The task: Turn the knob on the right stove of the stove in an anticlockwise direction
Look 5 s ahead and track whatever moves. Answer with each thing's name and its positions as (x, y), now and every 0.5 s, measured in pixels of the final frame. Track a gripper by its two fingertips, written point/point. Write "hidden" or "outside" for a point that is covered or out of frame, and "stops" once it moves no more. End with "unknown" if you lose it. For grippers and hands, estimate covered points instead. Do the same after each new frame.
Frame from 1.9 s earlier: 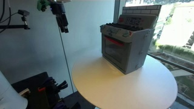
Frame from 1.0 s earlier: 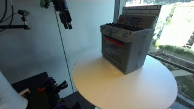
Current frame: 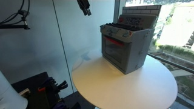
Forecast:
gripper: (90, 15)/(87, 15) (100, 13)/(97, 12) (110, 14)/(108, 11) (115, 15)/(114, 12) (115, 16)/(114, 12) (120, 19)/(118, 15) (126, 27)/(124, 21) (127, 30)/(125, 23) (127, 32)/(126, 25) (126, 33)/(126, 25) (126, 33)/(125, 25)

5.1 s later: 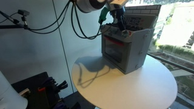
gripper: (126, 33)/(125, 25) (126, 33)/(126, 25) (127, 33)/(126, 26) (127, 34)/(127, 26) (129, 34)/(129, 30) (129, 34)/(129, 31) (130, 34)/(129, 31) (130, 34)/(129, 31) stops

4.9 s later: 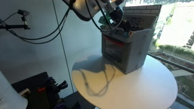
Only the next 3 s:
gripper: (130, 32)/(128, 31) (134, 30)/(129, 29) (137, 28)/(129, 27) (131, 30)/(124, 29) (122, 31)/(115, 30) (112, 32)/(107, 30) (101, 30)/(97, 30)

